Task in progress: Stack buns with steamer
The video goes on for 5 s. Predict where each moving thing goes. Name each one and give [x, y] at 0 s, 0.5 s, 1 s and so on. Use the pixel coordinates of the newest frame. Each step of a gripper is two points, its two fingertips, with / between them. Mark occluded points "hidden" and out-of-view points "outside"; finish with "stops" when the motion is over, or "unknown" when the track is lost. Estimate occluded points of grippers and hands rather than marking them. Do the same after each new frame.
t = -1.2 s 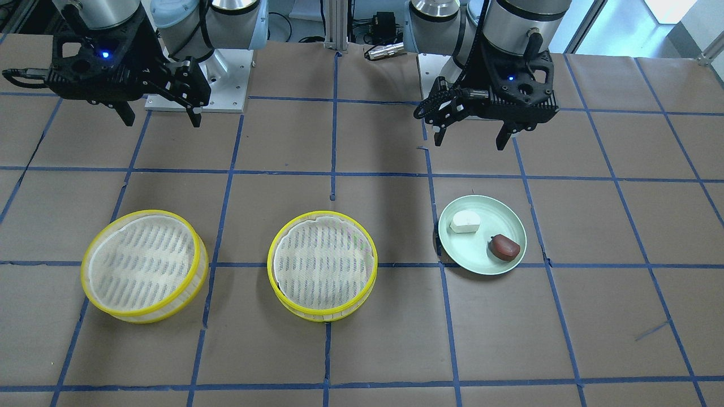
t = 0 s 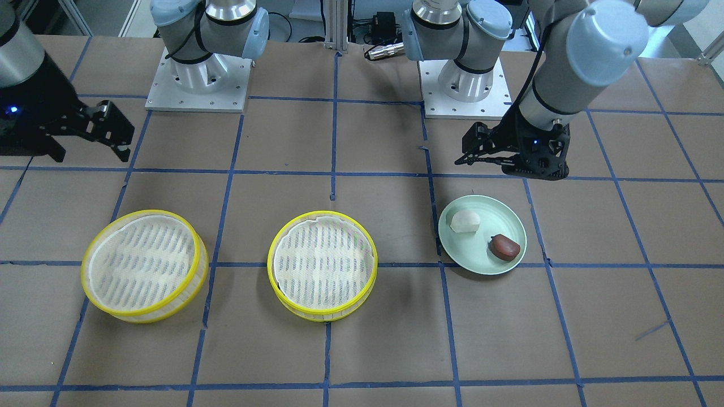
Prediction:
yellow-rimmed steamer tray: [145, 266] [145, 266] [145, 266] [141, 262] [132, 256] [157, 253] [204, 253] [252, 252] [291, 253] [315, 252] [319, 251]
white bun: [465, 223] [465, 223] [465, 223] [432, 224] [367, 225] [344, 229] [350, 235] [356, 241] hidden hidden hidden
robot's left gripper: [509, 181]/[467, 176] [484, 217]/[449, 212] [475, 224]/[451, 220] [466, 225]/[459, 225] [380, 222]/[375, 224] [339, 237]/[319, 249] [356, 237]/[321, 253] [437, 243]/[395, 246] [504, 239]/[464, 232] [523, 247]/[483, 235] [521, 250]/[483, 237]
robot's right gripper: [107, 178]/[49, 178] [88, 238]/[39, 239] [118, 249]/[76, 250] [108, 253]/[90, 254] [75, 254]/[71, 254] [82, 244]/[78, 244] [115, 241]/[110, 240] [188, 232]/[184, 231] [242, 230]/[238, 229] [265, 233]/[261, 232] [269, 232]/[265, 231]

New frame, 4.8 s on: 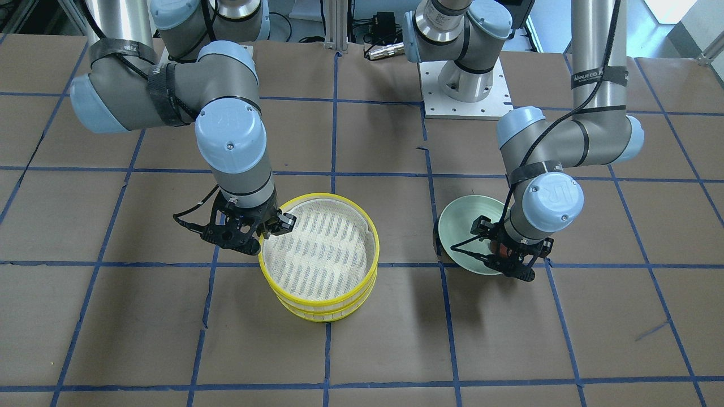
brown bun: [505, 246] [504, 249] [502, 251] [481, 247] [441, 241] [375, 230] [331, 233] [314, 246] [307, 260] [300, 274] [297, 279]
robot's left gripper: [522, 250]/[483, 237] [520, 251]/[483, 238] [512, 248]/[493, 241] [493, 243]/[482, 242] [445, 238]/[435, 242] [377, 230]/[373, 235] [325, 234]/[322, 239] [323, 235]/[316, 244] [335, 224]/[313, 253] [390, 226]/[355, 246] [452, 234]/[406, 235]
robot's right gripper: [267, 233]/[264, 232] [270, 232]/[266, 231] [275, 235]/[259, 230] [255, 236]/[214, 227] [197, 168]/[140, 161] [192, 128]/[131, 126] stops

